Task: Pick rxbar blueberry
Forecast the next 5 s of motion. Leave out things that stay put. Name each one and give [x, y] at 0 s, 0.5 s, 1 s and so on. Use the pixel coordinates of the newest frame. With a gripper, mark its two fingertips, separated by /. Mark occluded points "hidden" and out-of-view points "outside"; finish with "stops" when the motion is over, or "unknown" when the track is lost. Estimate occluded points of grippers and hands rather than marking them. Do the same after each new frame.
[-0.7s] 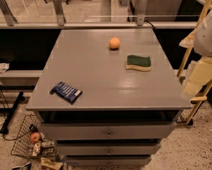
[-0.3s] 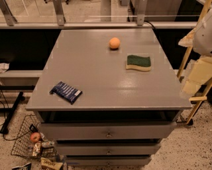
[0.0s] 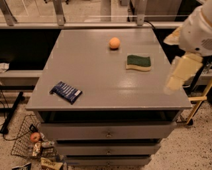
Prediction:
blue rxbar blueberry bar: [66, 93] [66, 93] [66, 93] [66, 93] [66, 93] [66, 93] [66, 93] [66, 93] [66, 92] [68, 90] [71, 87]
robot gripper: [167, 92]/[165, 41] [125, 91]/[126, 47] [109, 91]/[112, 50] [102, 91]/[106, 51] [83, 90]/[93, 55] [65, 90]/[80, 59] [57, 93]/[73, 65] [53, 98]/[70, 71] [55, 98]/[68, 77] [58, 95]/[68, 83] [63, 90]/[69, 82]

